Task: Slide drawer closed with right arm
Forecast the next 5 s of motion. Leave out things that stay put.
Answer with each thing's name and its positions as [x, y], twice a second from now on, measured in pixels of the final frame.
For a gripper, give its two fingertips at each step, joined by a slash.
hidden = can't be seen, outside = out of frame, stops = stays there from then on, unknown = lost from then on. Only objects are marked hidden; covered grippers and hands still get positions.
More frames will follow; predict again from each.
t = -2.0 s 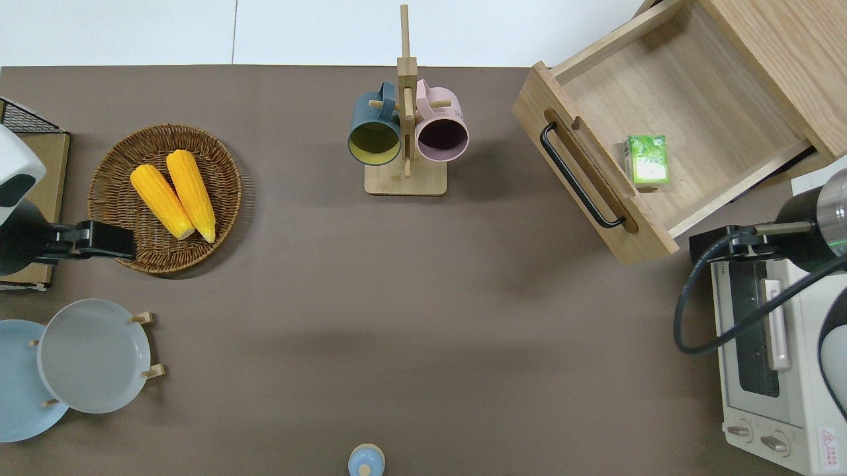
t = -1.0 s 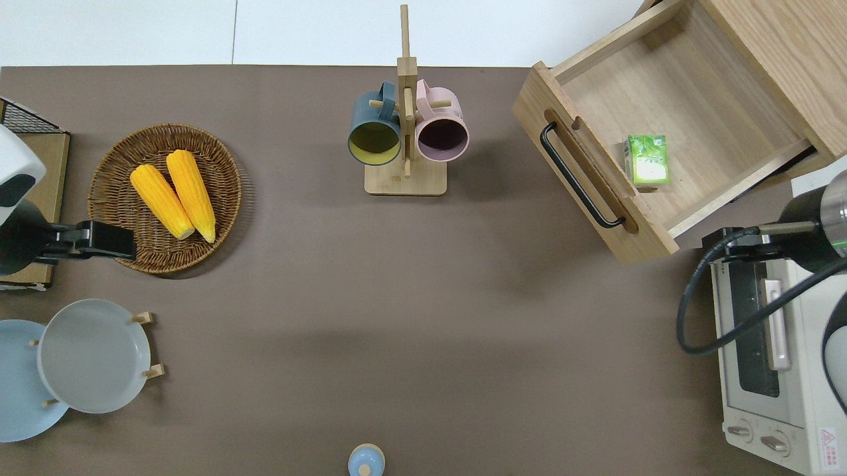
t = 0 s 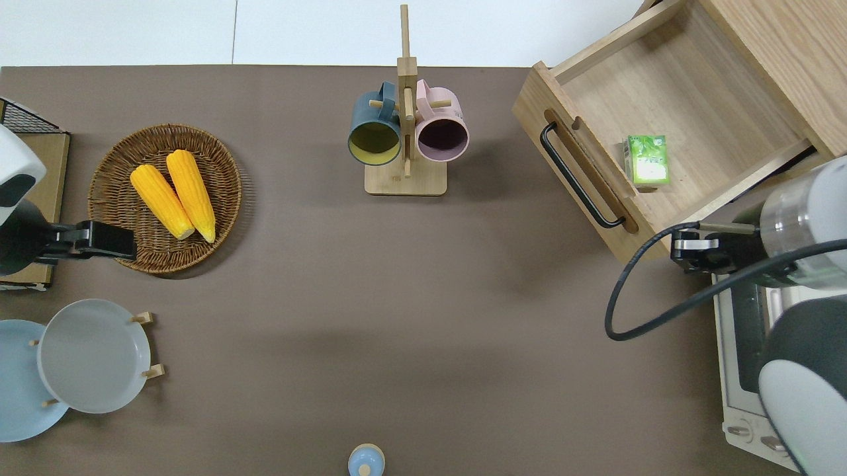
wooden drawer with black handle: [668, 126] [668, 126] [668, 126] [668, 126] [668, 126] [668, 126] [668, 126] [668, 126] [669, 125] [677, 120] [688, 113]
robot's right gripper: [690, 266]/[690, 266] [632, 277]/[631, 277] [553, 278]/[553, 278] [508, 275]/[507, 274] [497, 271]/[496, 270] [490, 272]/[490, 271] [515, 258]/[514, 258] [542, 245]/[542, 245] [563, 236]/[562, 236] [576, 231]/[576, 231] [594, 219]/[593, 218]

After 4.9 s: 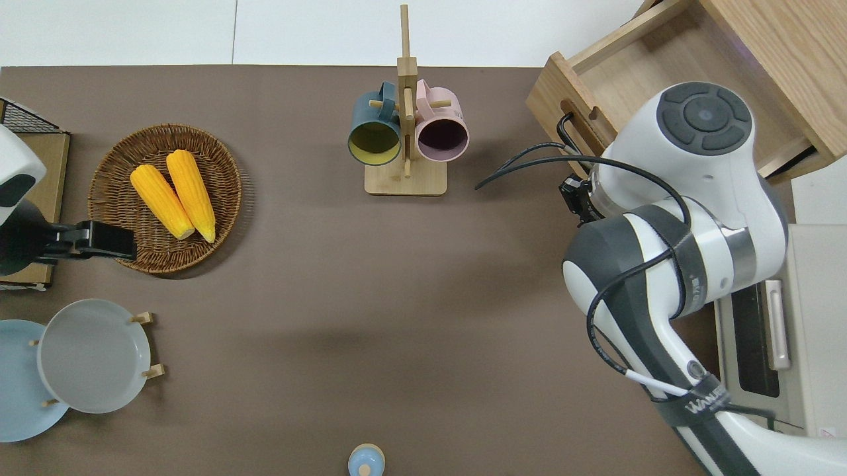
wooden drawer with black handle: [683, 116] [701, 105] [719, 95] [737, 84] [747, 78] [762, 70] [772, 63] [781, 57] [790, 52] stops
small green carton: hidden hidden hidden [713, 117] [723, 111] [738, 101] [748, 95] [756, 90] hidden hidden hidden
robot's right gripper: [587, 223]/[587, 223] [614, 208]/[614, 208] [626, 199]/[626, 199] [650, 189]/[649, 189] [663, 182]/[663, 182] [677, 179]/[677, 179] [691, 176]/[691, 175] [704, 174]/[703, 174] [720, 168]/[719, 168] stops

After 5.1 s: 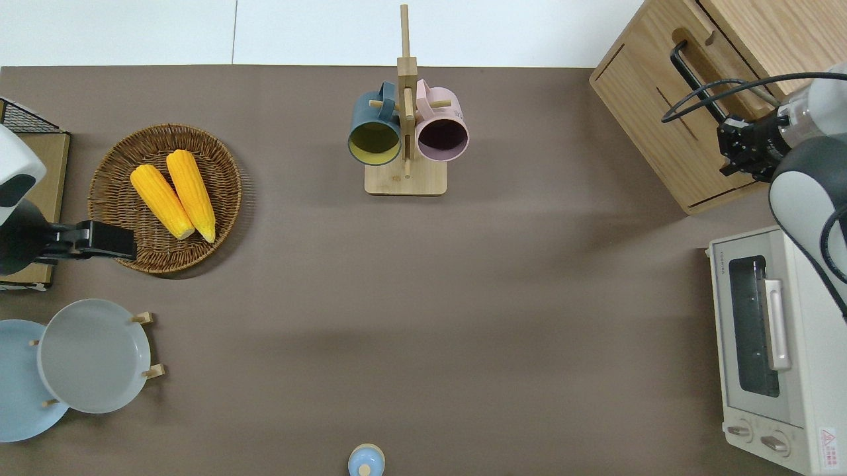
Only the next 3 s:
robot's right gripper: [726, 168]/[725, 168] [699, 170]/[699, 169] [670, 174]/[670, 174] [673, 179]/[672, 178] [711, 191]/[673, 178] [760, 188]/[690, 187] [777, 208]/[704, 207]

